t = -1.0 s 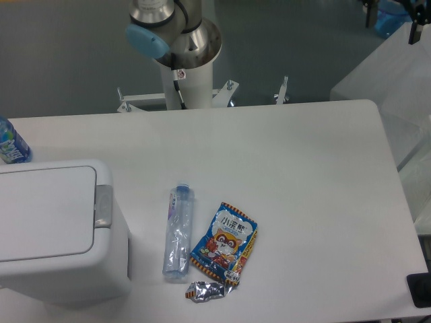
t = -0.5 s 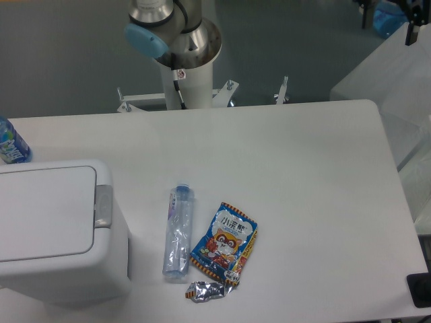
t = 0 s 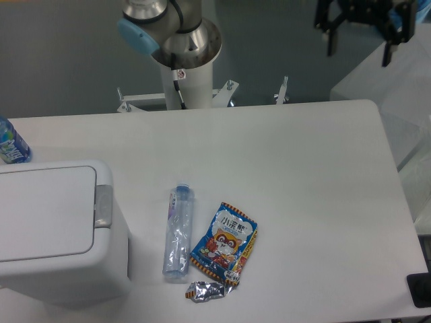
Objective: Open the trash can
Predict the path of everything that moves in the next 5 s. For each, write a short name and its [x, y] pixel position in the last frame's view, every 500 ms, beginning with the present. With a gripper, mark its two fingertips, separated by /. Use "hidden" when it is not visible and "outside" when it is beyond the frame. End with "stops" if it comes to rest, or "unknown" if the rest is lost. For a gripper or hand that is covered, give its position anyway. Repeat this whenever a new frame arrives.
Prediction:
gripper: [390, 61]/[337, 53] [323, 93]/[269, 86] [250, 150]/[193, 148] [195, 184]/[140, 180] [172, 195]/[117, 191] [164, 207]/[109, 206] [164, 208]/[109, 207] [166, 208]/[112, 207] [166, 208]/[112, 207] [166, 208]/[112, 207] [169, 207]/[110, 206]

